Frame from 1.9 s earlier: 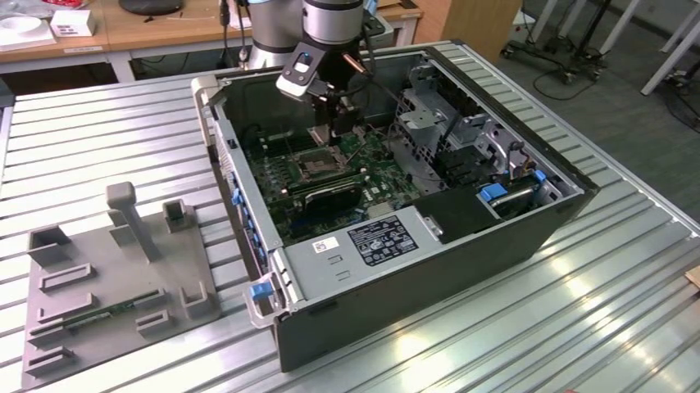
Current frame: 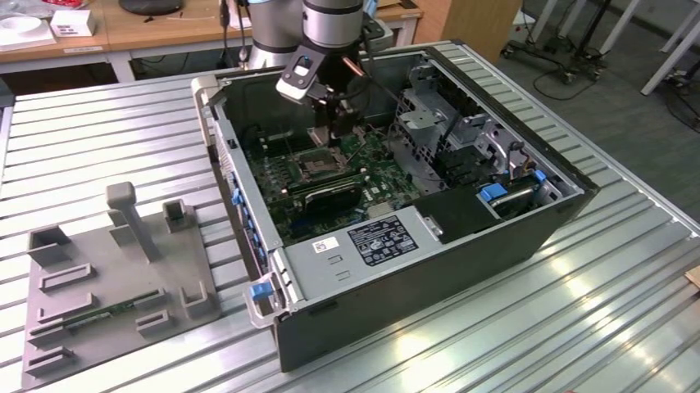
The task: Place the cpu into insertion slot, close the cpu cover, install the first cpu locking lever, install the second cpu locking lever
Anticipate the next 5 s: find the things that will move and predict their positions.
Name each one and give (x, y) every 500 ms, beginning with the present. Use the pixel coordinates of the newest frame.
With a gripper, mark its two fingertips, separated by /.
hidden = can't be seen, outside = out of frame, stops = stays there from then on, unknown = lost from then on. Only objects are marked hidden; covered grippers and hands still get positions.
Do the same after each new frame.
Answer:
cpu chip: (324, 136) (323, 138) (323, 140) (323, 141) (322, 143) (322, 145) (321, 146) stops
gripper: (336, 151)/(324, 134) (336, 154)/(324, 137) (335, 154)/(325, 138) (335, 155)/(325, 138) (335, 157)/(324, 140) (333, 157)/(322, 140) (333, 160)/(322, 144) stops

